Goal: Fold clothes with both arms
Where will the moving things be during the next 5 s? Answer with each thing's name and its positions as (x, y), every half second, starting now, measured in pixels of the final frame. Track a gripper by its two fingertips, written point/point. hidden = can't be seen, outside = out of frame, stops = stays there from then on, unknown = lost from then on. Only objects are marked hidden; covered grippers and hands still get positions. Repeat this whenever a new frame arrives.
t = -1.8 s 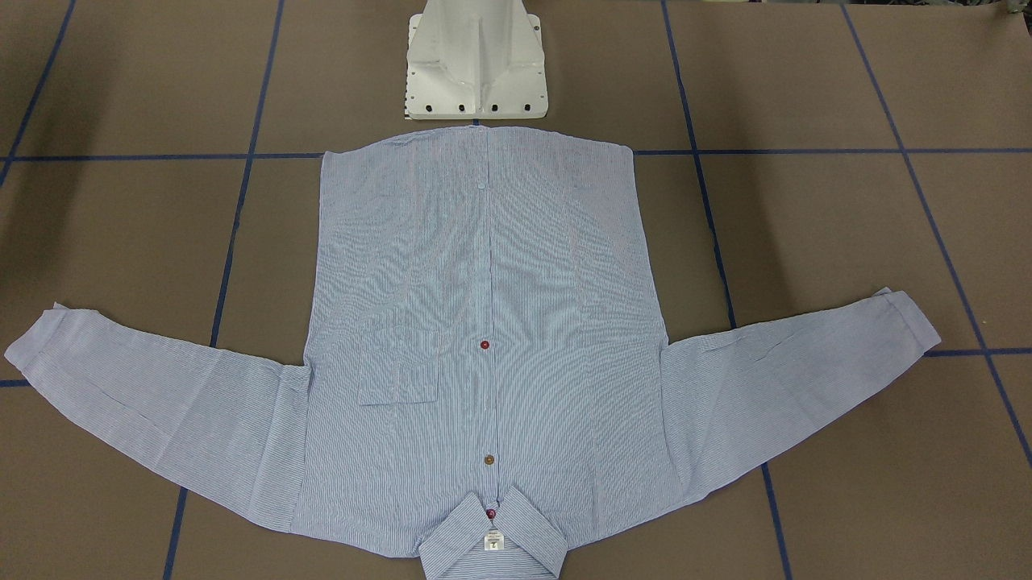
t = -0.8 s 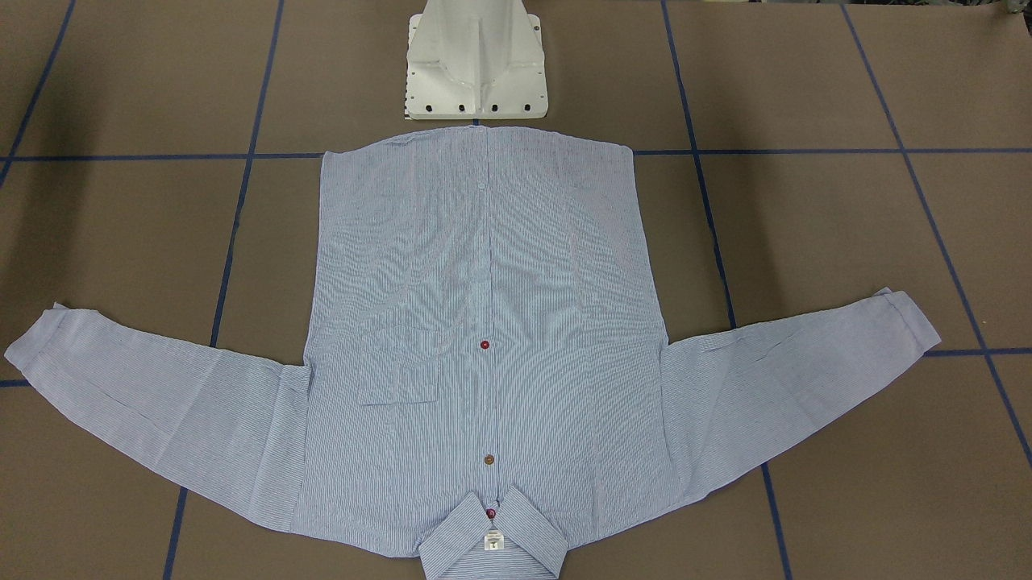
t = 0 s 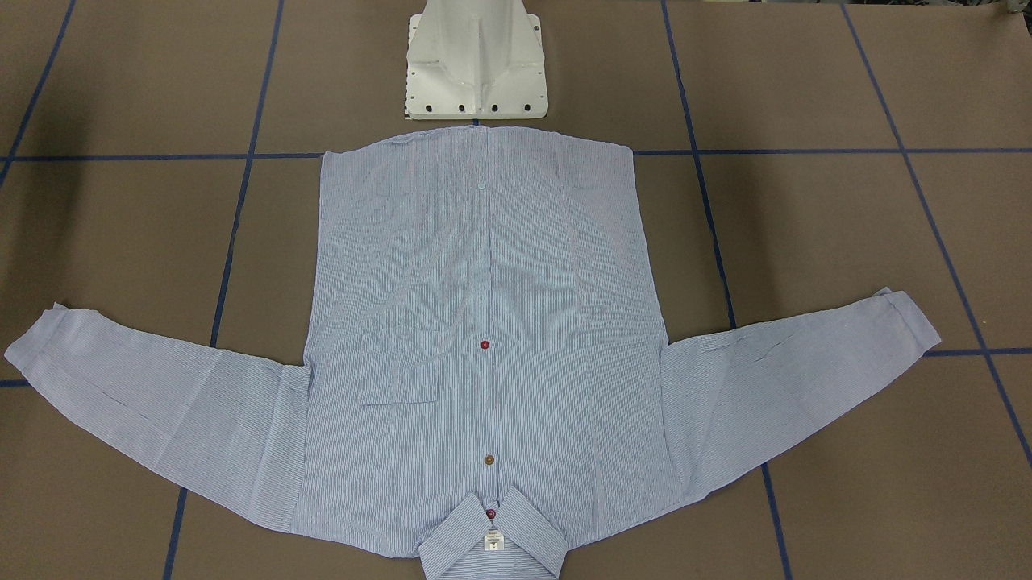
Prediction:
light blue striped shirt: (482, 356) (482, 356) (482, 356) (482, 356) (482, 356) (482, 356) (482, 356) (490, 356) (502, 356) (514, 356) (520, 355)
robot's right gripper: outside outside (39, 325)/outside (59, 322)/(28, 319) (61, 318)/(33, 315) (62, 318)/(36, 316) (60, 319)/(41, 317) (62, 318)/(62, 318) (115, 343)/(115, 343) (302, 363)/(301, 363) (459, 359)/(459, 359)

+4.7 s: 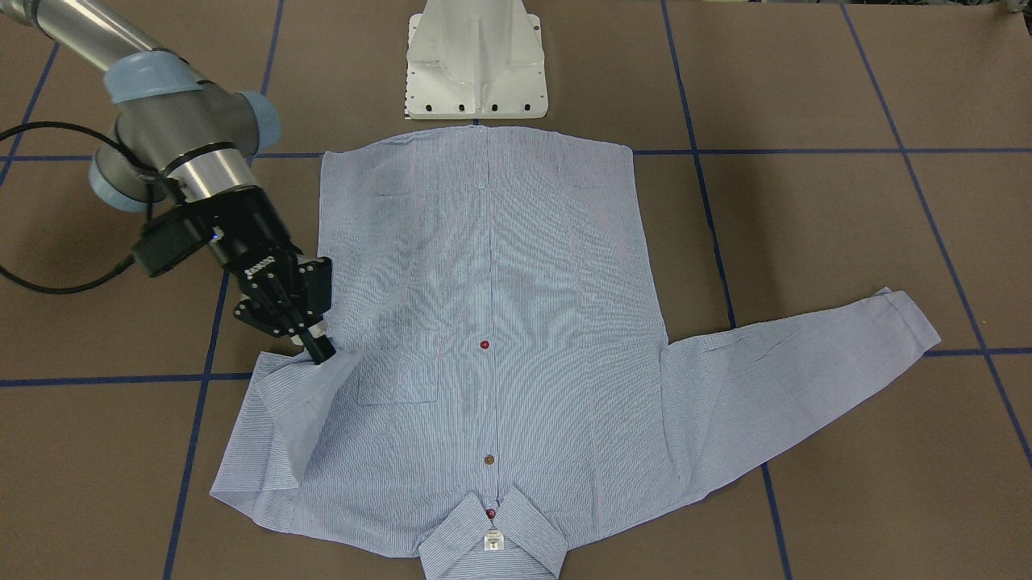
robot's left gripper: outside outside outside outside outside outside outside/(984, 267) (988, 313)/(929, 295) (938, 308)/(899, 298) (917, 307)/(890, 301) (889, 306)/(887, 306)
robot's right gripper: (363, 359)/(363, 359) (494, 355)/(494, 355) (538, 343)/(538, 343) (568, 333)/(567, 333) (620, 317)/(572, 315) (581, 340)/(509, 330) (387, 332)/(308, 329) (192, 300)/(104, 308) (89, 265)/outside (72, 257)/outside (71, 256)/outside

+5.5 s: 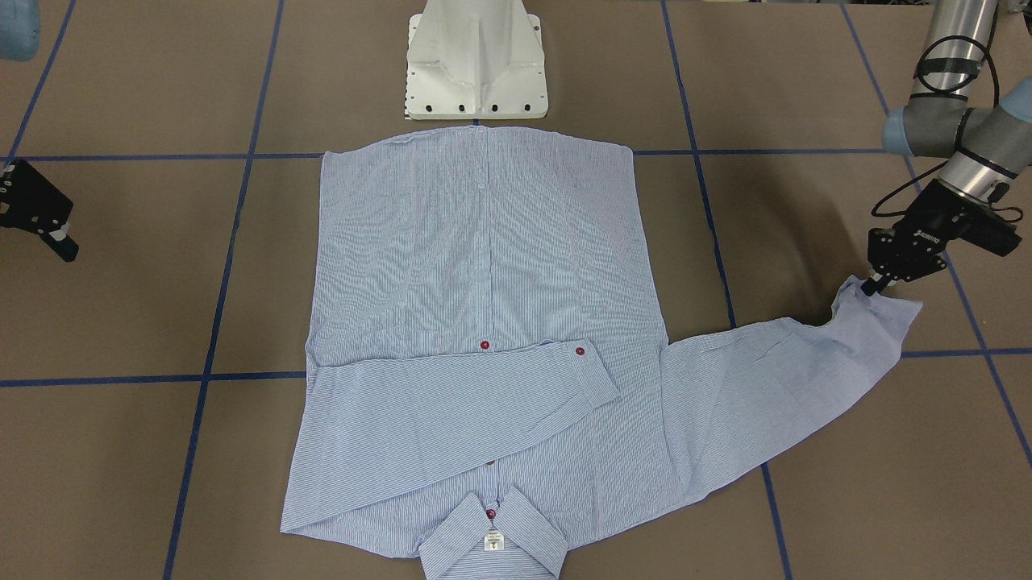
light blue striped shirt: (524, 353) (512, 352) (501, 351) (489, 350) stops
robot's left gripper: (865, 295)/(864, 295) (812, 287)/(811, 287) (662, 299)/(661, 298) (510, 305)/(509, 304) (466, 316)/(466, 316) (444, 307)/(444, 307) (432, 294)/(431, 294) (437, 292)/(412, 271) (486, 292)/(437, 257) (563, 238)/(510, 205) (623, 207)/(571, 184)
robot's right gripper: (71, 256)/outside (71, 257)/outside (71, 257)/outside (71, 257)/outside (71, 257)/outside (71, 258)/outside (71, 259)/outside (73, 257)/outside (147, 237)/(70, 250) (270, 189)/(204, 196) (316, 144)/(257, 148)

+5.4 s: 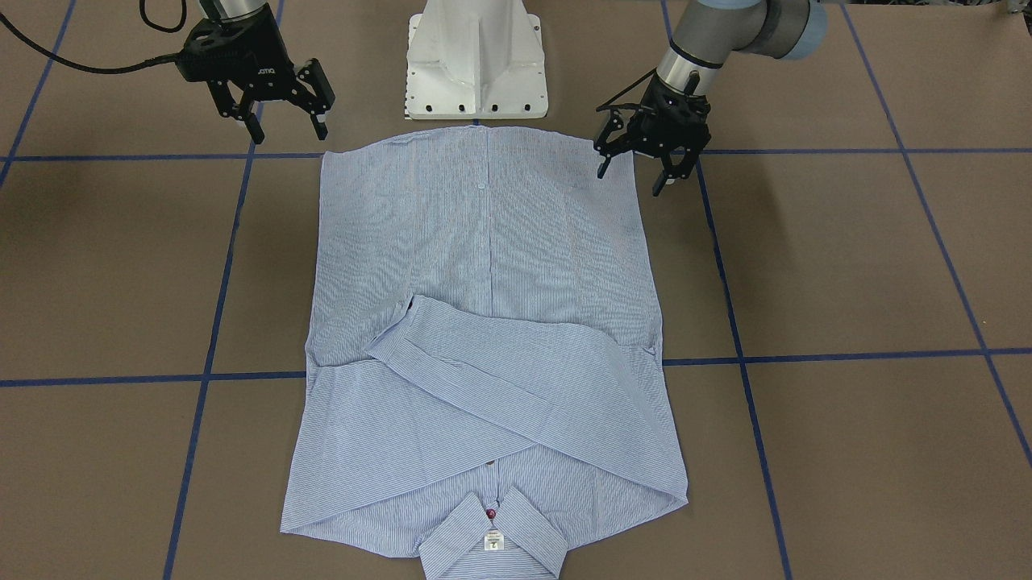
robot's left gripper: (651, 195)/(601, 178) (651, 170)/(605, 160) (638, 161)/(608, 157) (637, 160)/(609, 156) (633, 159)/(610, 156) (624, 157)/(616, 156) (617, 155)/(616, 155) (609, 151)/(608, 151) stops
robot's right gripper: (323, 139)/(264, 143) (323, 139)/(264, 143) (323, 139)/(265, 143) (323, 140)/(265, 143) (323, 140)/(264, 144) (321, 142)/(263, 145) (311, 140)/(255, 145) (287, 151)/(238, 154) (301, 153)/(261, 153) (311, 155)/(287, 153) (333, 161)/(316, 159)

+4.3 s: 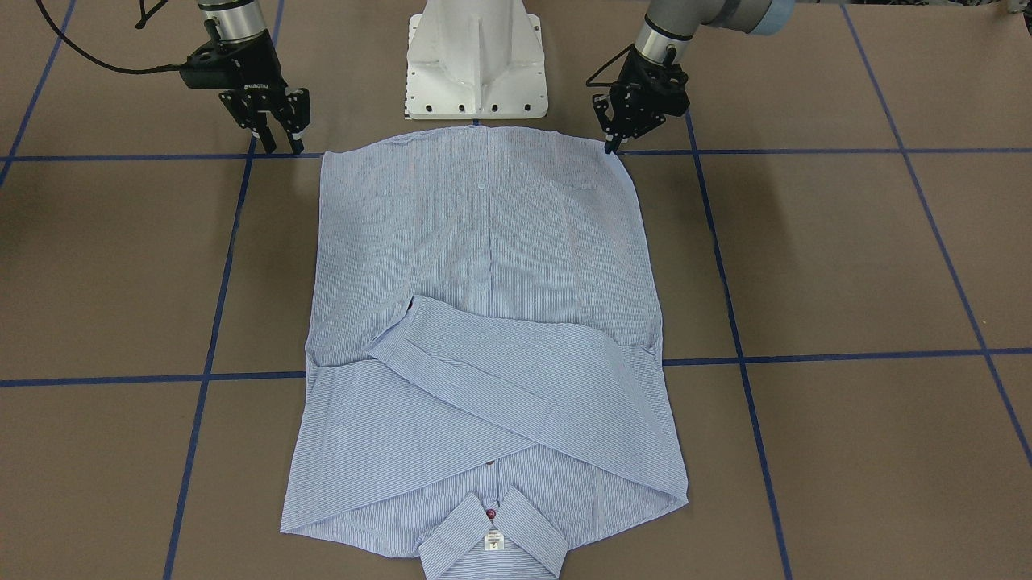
light blue striped shirt: (484, 350) (484, 350) (484, 350) (484, 350) (484, 350) (476, 312) (462, 248) (464, 264) (467, 284) (471, 305) (471, 312)
robot's left gripper: (609, 154)/(608, 154) (609, 154)/(608, 154) (608, 154)/(607, 154) (609, 154)/(608, 154) (609, 154)/(608, 154) (600, 137)/(599, 137) (597, 31)/(596, 30) (612, 19)/(611, 18) (609, 105)/(608, 104) (629, 179)/(628, 178) (631, 257)/(630, 257)
robot's right gripper: (300, 154)/(274, 153) (328, 158)/(309, 156) (333, 163)/(316, 161) (334, 163)/(316, 161) (327, 162)/(326, 162) (325, 145)/(324, 145) (289, 47)/(288, 47) (292, 46)/(291, 46) (272, 95)/(271, 95) (265, 193)/(264, 193) (299, 276)/(298, 276)

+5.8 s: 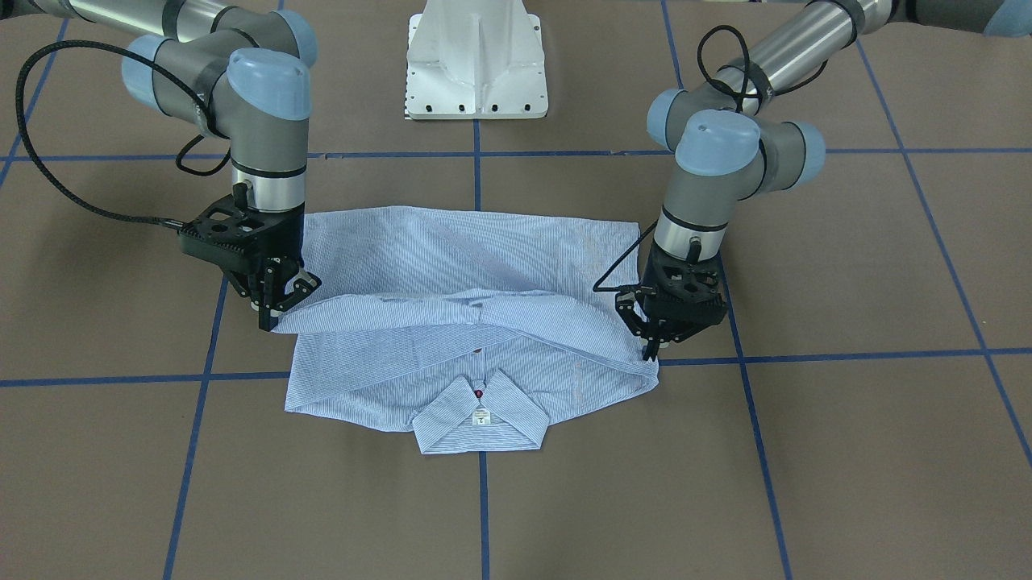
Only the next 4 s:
robot's left gripper: (647, 357)/(646, 357) (657, 364)/(656, 364) (657, 364)/(655, 364) (652, 349)/(631, 343) (693, 290)/(638, 270) (674, 252)/(624, 234) (646, 237)/(605, 225) (637, 231)/(600, 219) (634, 230)/(600, 220)
robot's right gripper: (269, 327)/(269, 327) (269, 353)/(268, 353) (292, 363)/(279, 359) (292, 360)/(252, 352) (295, 345)/(232, 333) stops

